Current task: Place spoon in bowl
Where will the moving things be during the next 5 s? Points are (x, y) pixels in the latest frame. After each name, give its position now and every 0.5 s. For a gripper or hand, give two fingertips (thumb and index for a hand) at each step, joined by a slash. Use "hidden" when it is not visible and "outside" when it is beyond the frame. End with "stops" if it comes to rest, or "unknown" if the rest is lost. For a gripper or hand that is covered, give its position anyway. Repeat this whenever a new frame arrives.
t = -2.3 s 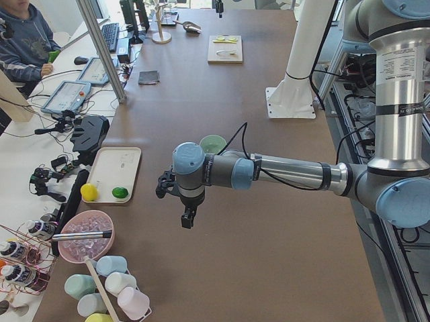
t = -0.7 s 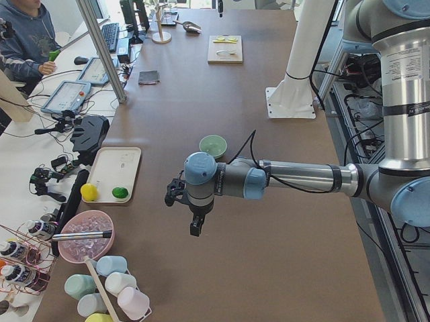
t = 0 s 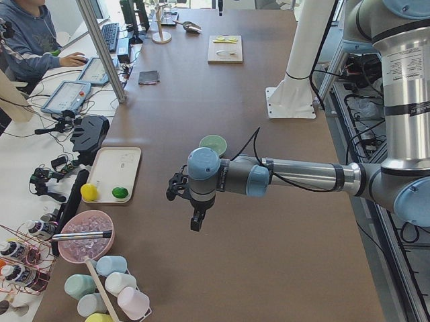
light green bowl: (213, 146) (213, 146) (213, 146) (213, 146) (213, 146) (213, 146) (212, 137) (210, 123) (210, 111) (216, 104) (222, 97)
hand on the left: (81, 58)/(87, 59) (81, 58)/(86, 60) (81, 58)/(86, 60) (86, 53)/(91, 54) (97, 42)/(103, 42) (108, 31)/(114, 29) (109, 30)/(116, 29) (109, 30)/(116, 29) (107, 31)/(114, 30) (96, 42)/(102, 42) (84, 53)/(91, 55)
robot's left gripper: (198, 227)/(206, 205) (198, 223)/(206, 201) (196, 214)/(203, 192) (203, 187)/(207, 167) (208, 168)/(210, 151) (211, 166)/(214, 151) (214, 161)/(215, 155) (212, 147)/(212, 147) (213, 117)/(213, 116) (224, 104)/(224, 103) (226, 103)/(226, 103)
robot's right gripper: (222, 17)/(221, 12) (221, 17)/(221, 12) (221, 16)/(220, 12) (222, 17)/(220, 13) (224, 18)/(221, 14) (224, 18)/(222, 15) (224, 19)/(222, 16) (223, 20)/(221, 17) (214, 31)/(213, 27) (216, 40)/(216, 37) (222, 47)/(221, 44)

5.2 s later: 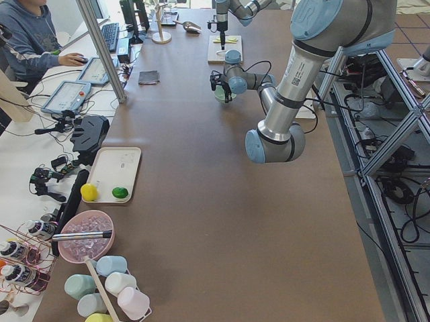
white spoon: (227, 52) (227, 52) (227, 52) (227, 52) hidden hidden hidden (224, 92) (222, 93) (220, 94) (219, 95)
hand on the left: (79, 58)/(86, 60) (73, 54)/(80, 56) (66, 49)/(72, 51) (34, 17)/(31, 13) (29, 17)/(25, 12) (28, 20)/(25, 15) (30, 21)/(26, 17) stops
hand on the right: (77, 56)/(83, 55) (71, 53)/(77, 52) (65, 50)/(70, 48) (46, 12)/(47, 7) (41, 10)/(42, 4) (40, 12)/(41, 6) (41, 15)/(42, 9) (42, 17)/(44, 11) stops
robot's left gripper: (227, 103)/(226, 103) (227, 105)/(226, 101) (227, 105)/(226, 101) (226, 104)/(225, 99) (221, 106)/(220, 99) (215, 125)/(216, 117) (211, 144)/(213, 134) (210, 145)/(213, 135) (208, 144)/(211, 133) (203, 151)/(206, 140) (194, 179)/(199, 167)
robot's right gripper: (223, 50)/(223, 46) (225, 52)/(224, 48) (225, 54)/(224, 50) (225, 53)/(225, 52) (220, 56)/(220, 56) (221, 79)/(221, 78) (224, 86)/(224, 85) (221, 89)/(221, 89) (218, 90)/(220, 88) (213, 83)/(217, 77) (212, 57)/(213, 51)

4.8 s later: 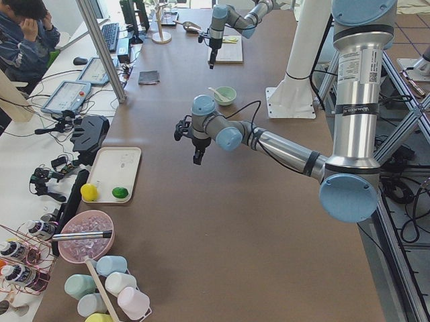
hand on the left: (32, 23)/(30, 19) (30, 23)/(27, 19) (39, 33)/(38, 31) (49, 44)/(51, 45) (59, 55)/(63, 58) (60, 55)/(64, 58) (60, 55)/(64, 58) (59, 56)/(63, 59) (56, 59)/(59, 62) (53, 62)/(55, 64) (51, 63)/(53, 66)
hand on the right: (44, 17)/(46, 11) (42, 18)/(44, 12) outside outside outside outside outside outside outside outside (58, 51)/(60, 48)
robot's left gripper: (198, 165)/(202, 154) (188, 201)/(195, 188) (201, 233)/(211, 211) (209, 235)/(217, 212) (208, 236)/(214, 213) (209, 240)/(211, 216) (207, 239)/(210, 215) (208, 235)/(211, 211) stops
robot's right gripper: (211, 69)/(214, 62) (212, 44)/(212, 38) (218, 24)/(216, 19) (221, 14)/(218, 9) stops

